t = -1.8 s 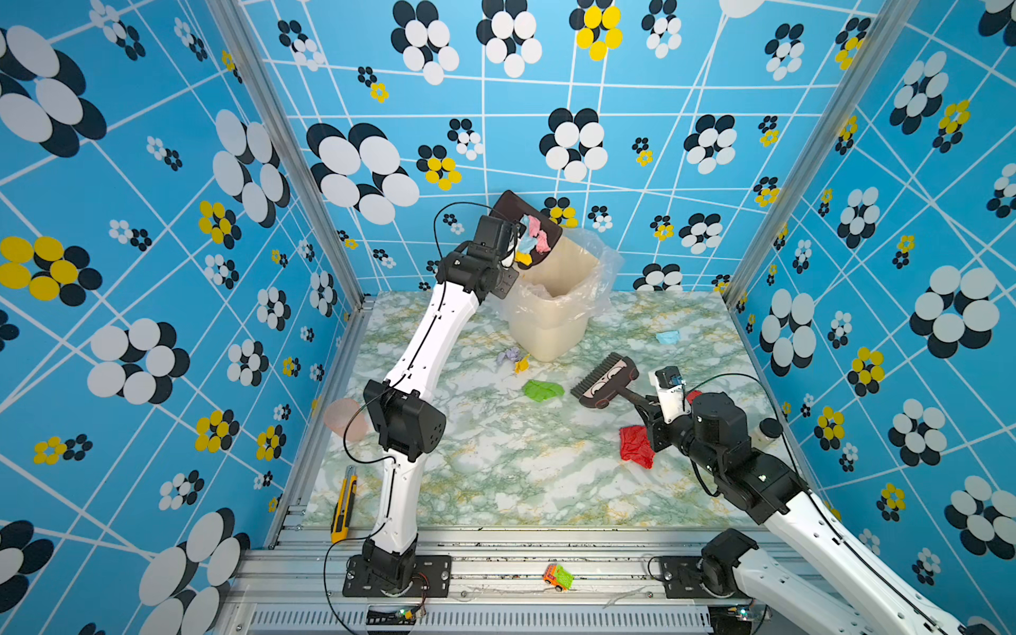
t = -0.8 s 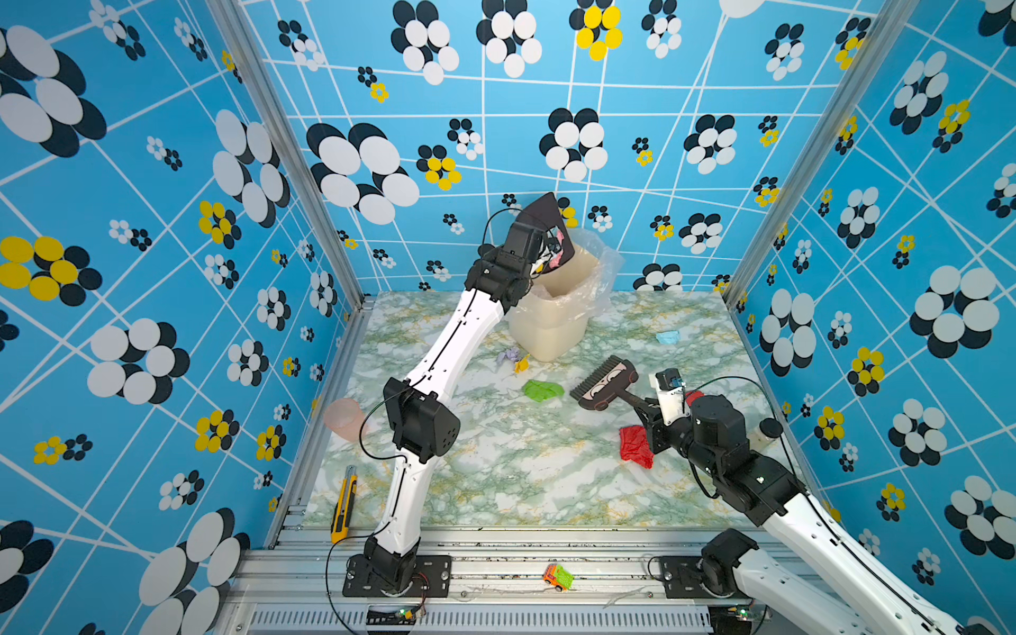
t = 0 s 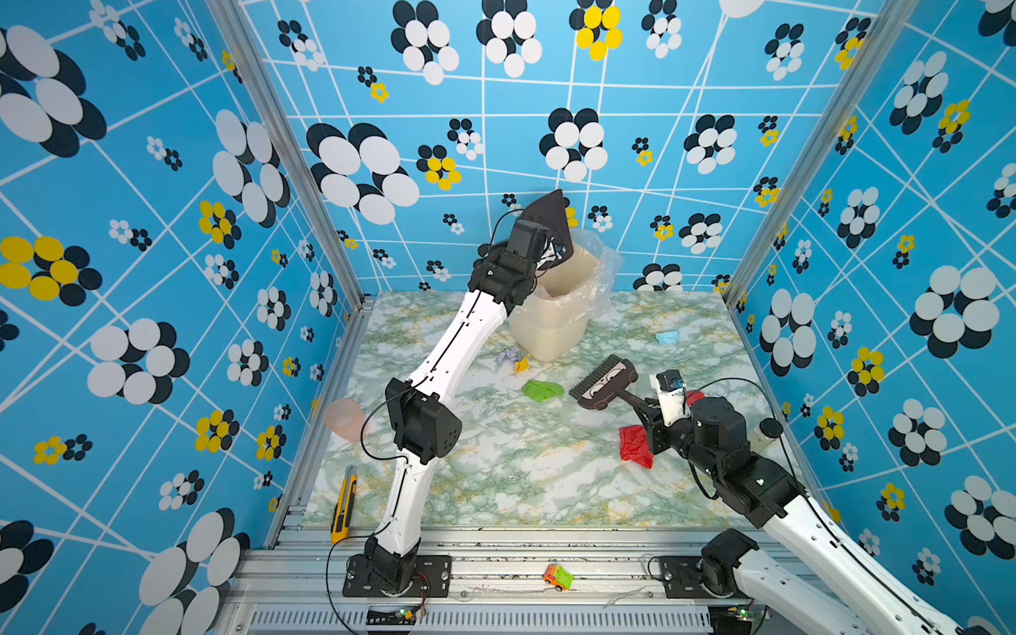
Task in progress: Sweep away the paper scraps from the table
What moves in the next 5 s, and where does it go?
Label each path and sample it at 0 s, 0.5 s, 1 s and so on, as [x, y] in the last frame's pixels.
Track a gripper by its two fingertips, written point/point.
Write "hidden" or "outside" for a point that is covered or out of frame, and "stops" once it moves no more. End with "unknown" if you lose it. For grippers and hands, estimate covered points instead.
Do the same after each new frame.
dark brown dustpan: [540, 233] [548, 229] [529, 241] [507, 290] [486, 353] [469, 392] [460, 407] [458, 417] [461, 423] [464, 426] [468, 429]
dark brown hand brush: [611, 386] [611, 386] [603, 387] [591, 383] [563, 377] [536, 374] [527, 373] [526, 376] [521, 383] [506, 375] [505, 357]
robot's left gripper: [504, 247]/[508, 258] [504, 248]/[509, 259] [486, 269]/[496, 275] [483, 334]/[493, 337] [466, 397]/[476, 398] [450, 435]/[461, 435] [439, 448]/[451, 446] [442, 458]/[454, 457] [443, 461]/[455, 460] [447, 469]/[459, 469] [450, 469]/[462, 469]
robot's right gripper: [640, 404]/[640, 404] [640, 404]/[640, 404] [635, 405]/[635, 405] [620, 398]/[620, 398] [604, 376]/[604, 376] [561, 386]/[561, 386] [553, 381]/[553, 381] [553, 381]/[553, 381] [546, 389]/[546, 389] [534, 377]/[534, 377] [534, 366]/[534, 366]

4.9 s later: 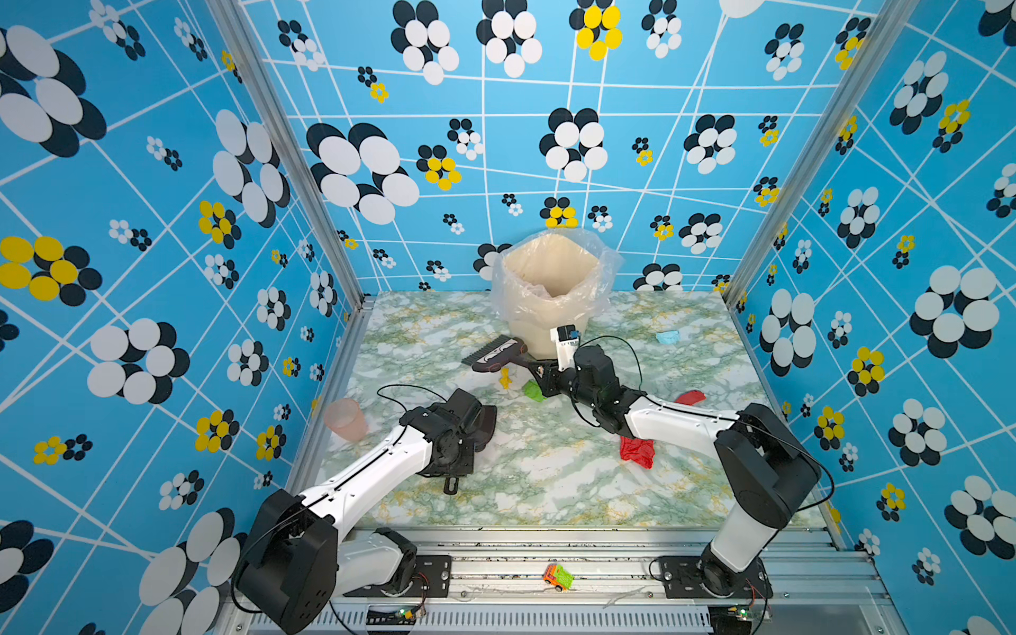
dark brown dustpan: [467, 429] [472, 432] [479, 430] [487, 427] [488, 427] [491, 427] [494, 425] [505, 426] [513, 427] [520, 427] [525, 430]
dark brown hand brush: [503, 356] [511, 360] [514, 378] [508, 383] [521, 386] [524, 395] [533, 383] [579, 369] [567, 394] [571, 394] [596, 367]
yellow paper scrap: [505, 378] [505, 381] [503, 394] [506, 394] hidden hidden [505, 422] [519, 420] [527, 422] [520, 431] [519, 435]
robot's left gripper: [449, 468]/[461, 468] [452, 472]/[464, 473] [458, 471]/[470, 472] [465, 468]/[477, 469] [465, 468]/[477, 470] [468, 468]/[479, 469] [470, 465]/[481, 467] [479, 463]/[491, 466] [486, 461]/[497, 465] stops
robot's right gripper: [532, 363]/[532, 363] [537, 369]/[537, 369] [541, 381]/[541, 381] [539, 376]/[539, 376] [548, 379]/[548, 379] [546, 393]/[546, 393] [561, 377]/[561, 377] [602, 369]/[602, 369] [589, 389]/[589, 389] [595, 397]/[595, 397] [622, 369]/[622, 369]

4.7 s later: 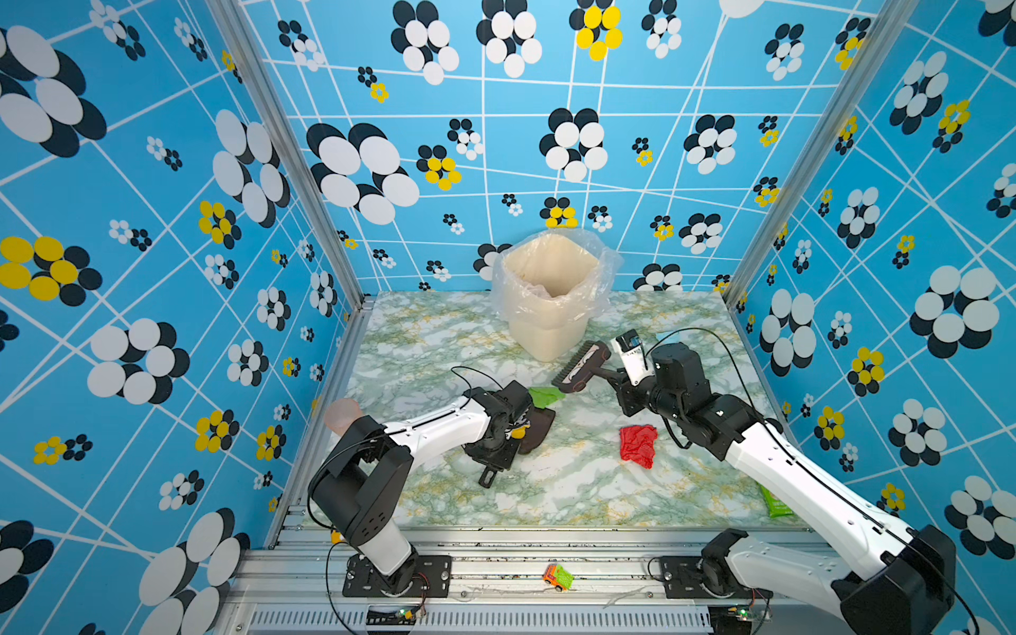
dark brown dustpan: [524, 429] [525, 432] [524, 433] [527, 431] [536, 416] [549, 386] [553, 352] [545, 316] [531, 288] [531, 273] [547, 269]
dark brown hand brush: [589, 368] [602, 365] [583, 391] [580, 398] [612, 375] [658, 353] [659, 356] [653, 361] [644, 367] [637, 368] [634, 369]
green paper scrap: [544, 395] [544, 395] [537, 416] [535, 426] [543, 412] [556, 386] [561, 355] [552, 317] [537, 288] [537, 273] [554, 268]
yellow paper scrap: [518, 433] [521, 437] [520, 439] [521, 438] [528, 425] [535, 400] [534, 371] [525, 332] [513, 303] [514, 289] [532, 285]
robot's left gripper: [491, 462]/[502, 466] [492, 466]/[503, 471] [492, 467]/[502, 472] [493, 465]/[504, 470] [502, 447]/[512, 452] [507, 423]/[518, 430] [503, 397]/[515, 405] [501, 352]/[512, 359] [490, 325]/[501, 330] [490, 315]/[501, 319] [516, 310]/[526, 313]
robot's right gripper: [612, 376]/[612, 376] [616, 373]/[616, 373] [597, 395]/[597, 395] [603, 408]/[603, 408] [634, 384]/[634, 384] [684, 369]/[684, 369] [681, 372]/[681, 372] [677, 376]/[677, 376] [668, 379]/[668, 379] [664, 381]/[664, 381] [661, 383]/[661, 383]

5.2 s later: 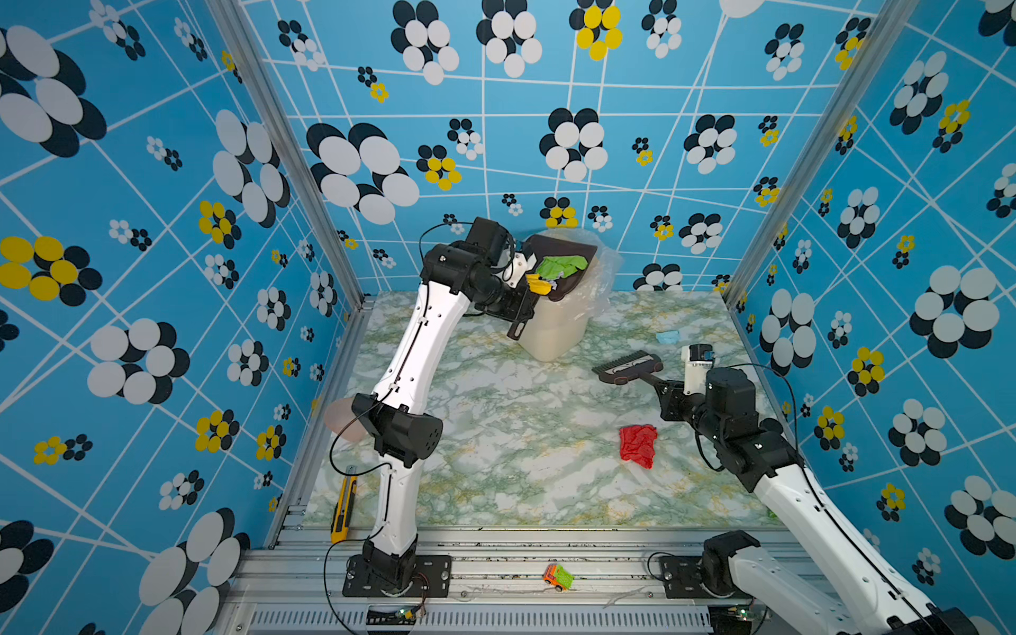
dark brown dustpan: [552, 268] [549, 267] [529, 249] [514, 241] [514, 237] [528, 231] [535, 227] [539, 216] [538, 211] [529, 210] [515, 225]
green paper scrap: [560, 267] [556, 265] [537, 249] [524, 246] [525, 248] [541, 250] [548, 256] [544, 268] hidden hidden hidden
yellow paper scrap: [538, 284] [535, 283] [516, 270] [510, 265] [511, 267] [527, 274] [532, 284] hidden hidden hidden [524, 281]
robot's left gripper: [522, 312]/[533, 315] [518, 310]/[528, 312] [496, 292]/[508, 297] [481, 283]/[492, 289] [479, 276]/[489, 283] [487, 264]/[495, 273] [493, 256]/[500, 265] [498, 244]/[504, 254] [498, 239]/[505, 249] [492, 244]/[500, 253] [474, 268]/[484, 276]

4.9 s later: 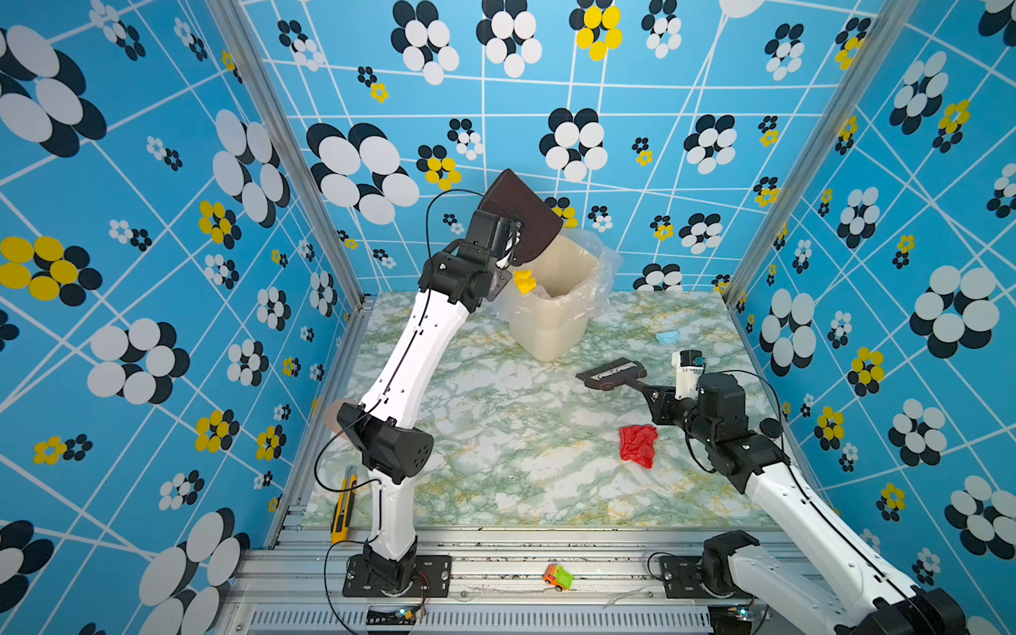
dark brown dustpan: [518, 219] [491, 261] [461, 297] [469, 347] [485, 374] [500, 384] [522, 390] [541, 402] [559, 413] [565, 422] [570, 424]
dark brown hand brush: [618, 376] [612, 361] [596, 328] [562, 290] [555, 268] [575, 259] [610, 253] [667, 336] [655, 440] [645, 417] [658, 383]
red crumpled paper scrap: [637, 446] [637, 446] [637, 446] [637, 446] [637, 446] [637, 446] [637, 446] [637, 446] [636, 444] [630, 414] [630, 401]
robot's left gripper: [476, 262]/[487, 270] [460, 312]/[472, 319] [432, 341]/[445, 345] [449, 396]/[461, 398] [466, 419]/[477, 420] [477, 426]/[488, 428] [496, 426]/[506, 429] [510, 435]/[520, 440] [522, 441]/[531, 446] [530, 447]/[539, 453] [529, 448]/[538, 454]
robot's right gripper: [648, 389]/[648, 389] [646, 381]/[646, 381] [651, 348]/[651, 348] [618, 308]/[618, 308] [596, 282]/[596, 282] [607, 275]/[607, 275] [642, 272]/[642, 272] [718, 322]/[718, 322] [686, 424]/[686, 424] [668, 414]/[668, 414] [679, 376]/[679, 376]

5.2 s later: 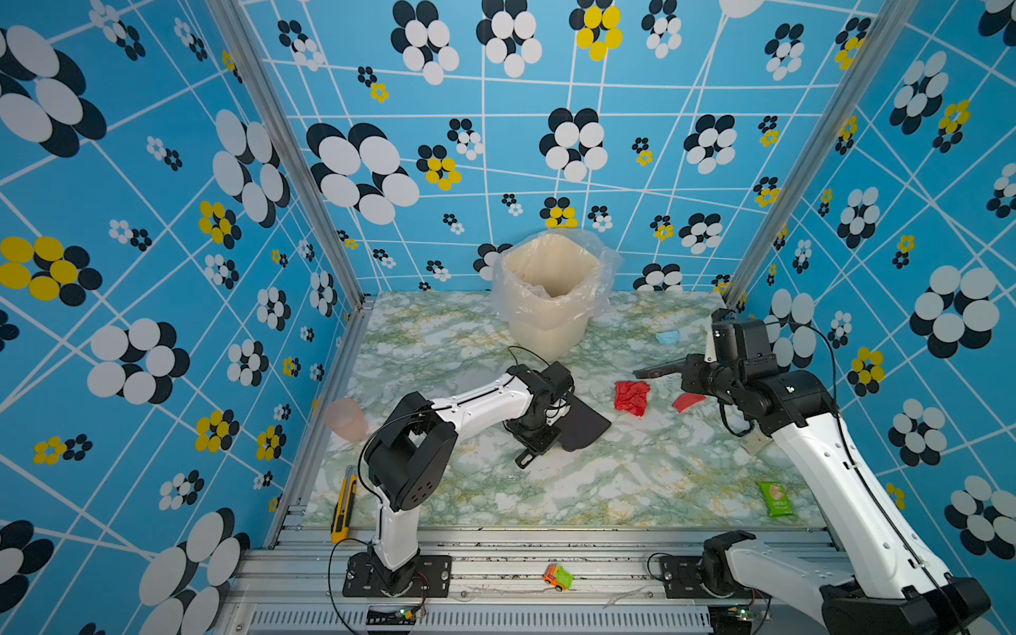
dark brown dustpan: [571, 424] [578, 424] [581, 424] [585, 425] [589, 424] [586, 422] [579, 419] [578, 418] [578, 416] [580, 409] [582, 403]
dark brown hand brush: [665, 370] [664, 375] [638, 397] [651, 390] [647, 399] [653, 399] [666, 383] [643, 371] [628, 362] [643, 363] [658, 364]
red crumpled paper scrap: [630, 398] [630, 398] [614, 416] [609, 421] [598, 416] [589, 405] [587, 393] stops
robot's right gripper: [693, 368]/[693, 368] [685, 369]/[685, 369] [663, 391]/[663, 391] [673, 387]/[673, 387] [673, 399]/[673, 399] [677, 393]/[677, 393] [698, 386]/[698, 386] [669, 370]/[669, 370] [645, 368]/[645, 368] [637, 386]/[637, 386] [670, 372]/[670, 372]

